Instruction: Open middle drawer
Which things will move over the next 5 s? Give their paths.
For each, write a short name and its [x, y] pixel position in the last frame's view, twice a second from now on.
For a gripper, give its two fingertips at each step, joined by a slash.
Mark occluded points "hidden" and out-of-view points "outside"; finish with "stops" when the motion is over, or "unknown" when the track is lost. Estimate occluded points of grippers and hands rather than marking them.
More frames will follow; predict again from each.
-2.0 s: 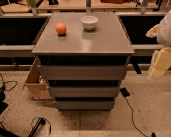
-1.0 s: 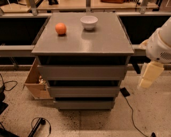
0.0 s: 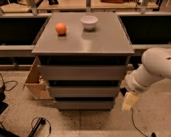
gray drawer: [84, 90] [84, 90] [84, 90] [84, 90] [84, 90] [84, 90] [84, 90] [84, 91] [84, 94] [84, 95] [84, 96]
robot gripper: [125, 111]/[123, 106] [120, 111]/[118, 106] [115, 112]/[113, 107] [110, 112]/[109, 107] [106, 110]/[105, 105] [103, 108]/[103, 103] [101, 106]/[100, 101] [101, 104]/[100, 100] [103, 101]/[103, 98] [105, 103]/[104, 100] [106, 104]/[105, 101]

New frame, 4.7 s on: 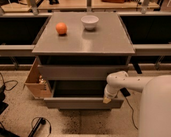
gray drawer: [84, 96] [84, 96] [84, 97] [84, 97] [84, 97] [84, 97] [84, 98] [84, 100] [83, 104] [83, 105] [83, 106]
robot gripper: [105, 103]/[104, 100] [106, 105]/[105, 102] [106, 106]/[105, 103] [107, 107]/[105, 104] [106, 110]/[105, 106] [106, 114]/[105, 110] [106, 119]/[105, 114] [107, 122]/[106, 118] [108, 121]/[108, 118] [109, 126]/[108, 122] [109, 131]/[108, 126]

